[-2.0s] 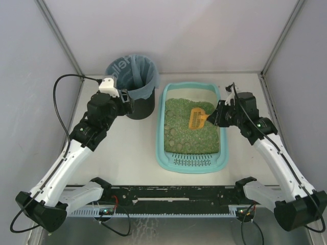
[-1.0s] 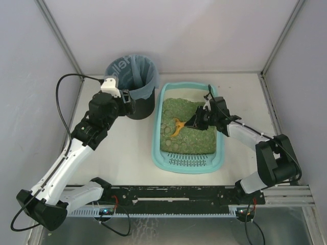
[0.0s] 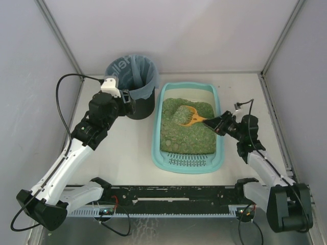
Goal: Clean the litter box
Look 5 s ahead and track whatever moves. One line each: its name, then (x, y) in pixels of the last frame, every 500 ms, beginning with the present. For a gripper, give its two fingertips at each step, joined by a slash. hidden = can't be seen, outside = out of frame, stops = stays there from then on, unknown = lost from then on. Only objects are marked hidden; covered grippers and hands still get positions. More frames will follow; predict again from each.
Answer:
orange slotted litter scoop: (190, 116) (193, 116) (195, 116) (194, 118) (189, 121) (177, 122) (174, 121) (182, 117) (191, 113) (195, 113) (193, 113)
teal litter box with green litter: (189, 128) (189, 128) (189, 128) (189, 128) (189, 128) (186, 128) (183, 127) stops
small grey-green litter clump: hidden hidden hidden hidden hidden (164, 126) (164, 124) (171, 120) (182, 115) (191, 114) (188, 114)
robot's left gripper: (120, 101)/(135, 101) (121, 101)/(135, 101) (122, 101)/(136, 101) (122, 101)/(136, 101) (122, 101)/(136, 101) (121, 101)/(136, 101) (121, 101)/(136, 101) (121, 101)/(136, 101) (121, 101)/(135, 101) (113, 100)/(128, 99) (110, 101)/(126, 100)
robot's right gripper: (204, 121)/(204, 122) (211, 123)/(211, 123) (211, 122)/(211, 123) (204, 122)/(205, 122) (198, 125)/(200, 125) (180, 125)/(181, 126) (179, 129)/(180, 129) (188, 125)/(189, 125) (204, 123)/(205, 124) (207, 126)/(207, 127) (204, 126)/(204, 126)

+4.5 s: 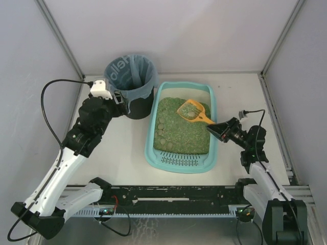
orange slotted litter scoop: (195, 113) (193, 113) (191, 113) (188, 111) (185, 101) (168, 82) (146, 72) (146, 66) (166, 65) (190, 89) (196, 117)
small grey-green litter clump: (192, 114) (188, 114) (183, 114) (180, 113) (177, 105) (168, 88) hidden hidden hidden hidden hidden
robot's left gripper: (113, 100)/(128, 99) (110, 101)/(126, 100) (110, 101)/(125, 100) (110, 101)/(125, 100) (107, 101)/(121, 99) (103, 100)/(117, 97) (102, 100)/(117, 97) (103, 100)/(117, 97) (104, 100)/(118, 97) (106, 100)/(120, 98) (106, 100)/(120, 98)
robot's right gripper: (206, 126)/(206, 127) (204, 125)/(204, 126) (203, 125)/(203, 126) (201, 127)/(202, 128) (199, 120)/(199, 121) (179, 86)/(180, 87) (154, 72)/(156, 72) (154, 82)/(156, 80) (177, 81)/(179, 80) (201, 107)/(203, 106) (200, 123)/(202, 123)

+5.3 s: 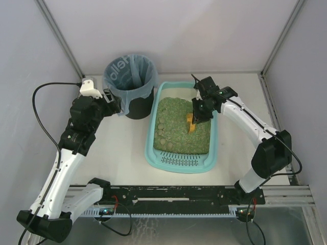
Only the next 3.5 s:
robot's right gripper: (194, 123)/(196, 123) (191, 118)/(200, 118) (199, 110)/(209, 110) (206, 105)/(217, 105) (216, 104)/(229, 105) (227, 119)/(245, 121) (235, 122)/(253, 127) (237, 124)/(255, 130)

